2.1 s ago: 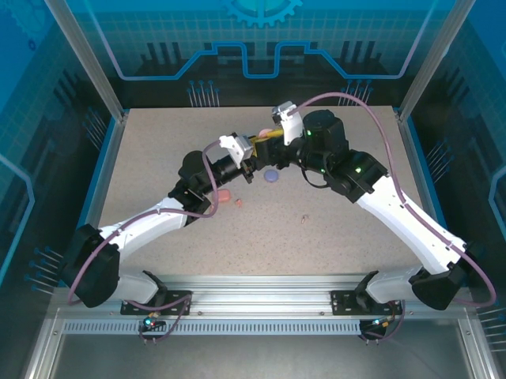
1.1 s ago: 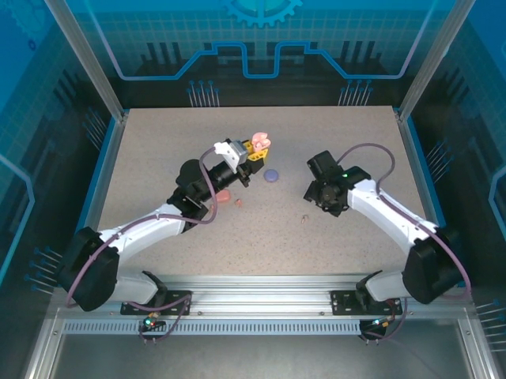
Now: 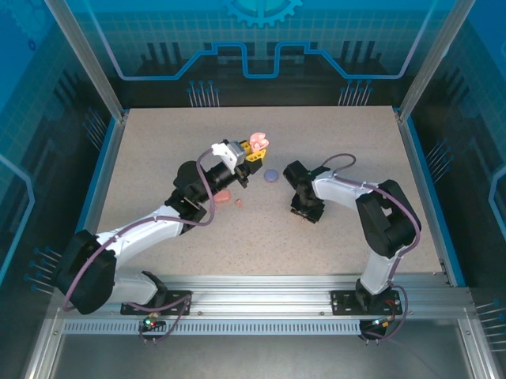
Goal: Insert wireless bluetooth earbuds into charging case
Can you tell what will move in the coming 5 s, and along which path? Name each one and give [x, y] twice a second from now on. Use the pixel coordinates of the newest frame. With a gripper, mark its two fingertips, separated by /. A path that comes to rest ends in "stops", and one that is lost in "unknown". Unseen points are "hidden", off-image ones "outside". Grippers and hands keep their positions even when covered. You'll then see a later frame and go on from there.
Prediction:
round pale pink charging case: [258, 142] [258, 142] [258, 142] [258, 142] [262, 140] [268, 138] [271, 137] [272, 139] stops
pale pink earbud: [304, 218] [303, 219] hidden hidden hidden hidden [280, 131] [277, 137] hidden hidden hidden
pale pink earbud: [255, 146] [255, 146] [255, 146] [255, 146] [260, 144] [266, 142] [268, 141] [269, 143] stops
robot's left gripper: [260, 143]/[264, 147] [260, 143]/[264, 147] [260, 143]/[264, 147] [260, 143]/[264, 147] [263, 143]/[267, 148] [270, 139]/[274, 144] [274, 139]/[277, 144] stops
robot's right gripper: [304, 211]/[312, 216] [303, 211]/[309, 215] [304, 212]/[308, 214] [304, 193]/[308, 195] [313, 147]/[317, 150] [303, 112]/[306, 114] [285, 117]/[289, 119] [282, 123]/[285, 124] [280, 125]/[283, 127] [276, 130]/[283, 132] [293, 111]/[308, 116]

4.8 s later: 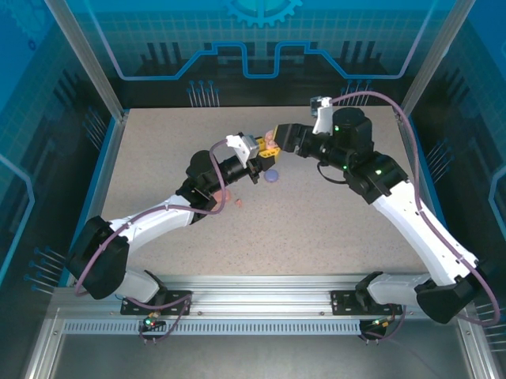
round pale pink charging case: [273, 141] [274, 141] [280, 148] [288, 154] [302, 163] hidden [311, 182] stops
robot's left gripper: [276, 140]/[279, 145] [277, 142]/[280, 147] [281, 148]/[284, 152] [287, 150]/[290, 153] [304, 169]/[307, 169] [316, 176]/[321, 174] [305, 181]/[321, 177] [281, 158]/[305, 160] [233, 146]/[263, 148] [169, 149]/[196, 136] [150, 159]/[170, 138]
robot's right gripper: [279, 124]/[294, 128] [280, 106]/[295, 110] [281, 124]/[290, 126] [324, 136]/[340, 144] [339, 169]/[354, 180] [340, 168]/[355, 180] [340, 167]/[357, 181] [344, 166]/[363, 182] [324, 168]/[344, 180] [264, 165]/[286, 170] [220, 180]/[242, 180]

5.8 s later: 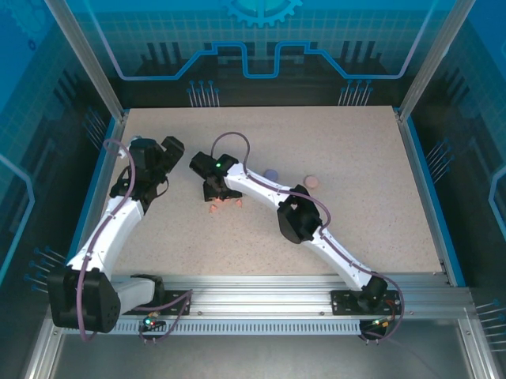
rectangular coral charging case: [221, 195] [221, 195] [221, 186] [257, 188] [294, 189] [293, 189] [293, 189] [293, 189] [294, 189] [292, 189] [284, 186]
robot's left gripper: [157, 165]/[174, 143] [157, 168]/[174, 146] [163, 162]/[179, 142] [198, 175]/[214, 161] [248, 188]/[264, 182] [278, 188]/[288, 186] [288, 187]/[295, 186] [290, 186]/[295, 185] [292, 186]/[296, 185] [293, 185]/[296, 184] [272, 174]/[274, 174]
robot's right gripper: [215, 192]/[234, 190] [217, 191]/[232, 191] [215, 180]/[229, 181] [270, 171]/[284, 178] [294, 178]/[304, 190] [292, 178]/[300, 190] [291, 177]/[299, 190] [293, 177]/[301, 190] [293, 177]/[301, 190] [294, 171]/[305, 189] [310, 151]/[325, 165]

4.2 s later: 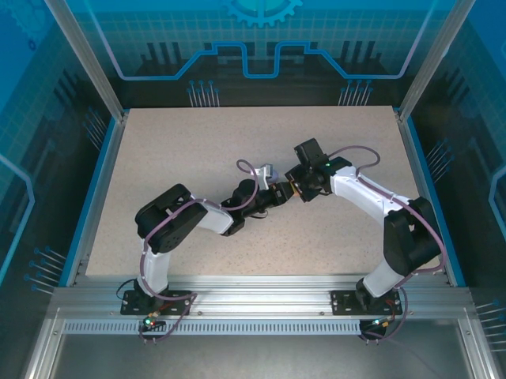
rectangular coral charging case: [294, 189] [291, 189] [279, 184] [271, 181] [270, 181] [271, 177] [271, 173] [270, 172] [271, 167] [275, 162] [276, 169]
robot's left gripper: [293, 185]/[296, 185] [290, 187]/[292, 187] [271, 172]/[273, 173] [270, 180]/[272, 181] [269, 179]/[271, 180] [270, 175]/[272, 176] [271, 171]/[273, 172] [270, 171]/[272, 171] [266, 169]/[273, 170] [253, 147]/[267, 156] [262, 163]/[270, 168]
robot's right gripper: [294, 176]/[302, 189] [307, 156]/[317, 176] [297, 164]/[311, 172] [277, 173]/[290, 175] [287, 182]/[299, 186] [289, 176]/[296, 179] [282, 173]/[288, 175] [277, 170]/[279, 171] [279, 168]/[279, 168] [285, 162]/[285, 162] [287, 167]/[287, 167]

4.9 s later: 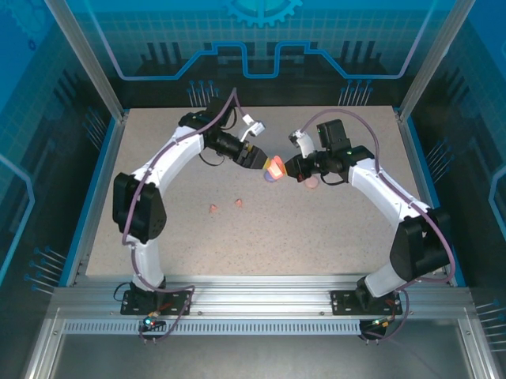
rectangular coral charging case: [276, 168] [276, 171] [276, 171] [276, 172] [275, 171] [275, 171] [275, 171] [275, 171] [275, 171] [266, 162] [239, 143]
robot's left gripper: [261, 160]/[270, 166] [269, 170]/[273, 173] [272, 175]/[275, 177] [274, 177]/[277, 178] [274, 175]/[276, 176] [273, 174]/[276, 176] [271, 172]/[274, 173] [273, 173]/[275, 174] [274, 174]/[275, 174] [266, 167]/[267, 167] [241, 147]/[244, 149]
robot's right gripper: [287, 166]/[287, 166] [286, 170]/[286, 170] [286, 170]/[286, 170] [286, 170]/[286, 170] [285, 169]/[285, 169] [286, 169]/[286, 169] [285, 169]/[285, 169] [285, 169]/[285, 169] [286, 169]/[286, 169] [292, 151]/[306, 149] [284, 179]/[300, 183]

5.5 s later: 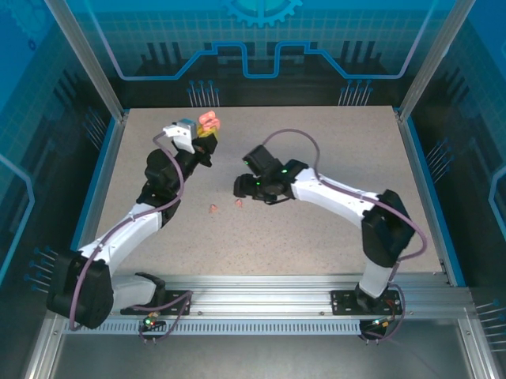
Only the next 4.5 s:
rectangular coral charging case: [209, 123] [178, 104] [172, 103] [170, 105] [171, 108] [172, 109] [176, 110] [192, 114] [215, 124] [235, 123]
robot's left gripper: [208, 125]/[212, 126] [178, 109]/[183, 109] [171, 107]/[176, 107] [171, 110]/[175, 110] [171, 112]/[175, 112] [172, 114]/[176, 114] [176, 114]/[180, 115] [192, 120]/[196, 121] [218, 129]/[222, 132] [235, 129]/[239, 131]
robot's right gripper: [241, 186]/[259, 190] [214, 198]/[230, 202] [212, 201]/[225, 205] [211, 201]/[222, 205] [213, 202]/[221, 205] [214, 203]/[218, 203] [216, 189]/[220, 190] [249, 179]/[253, 180] [282, 143]/[286, 144] [291, 106]/[295, 107]

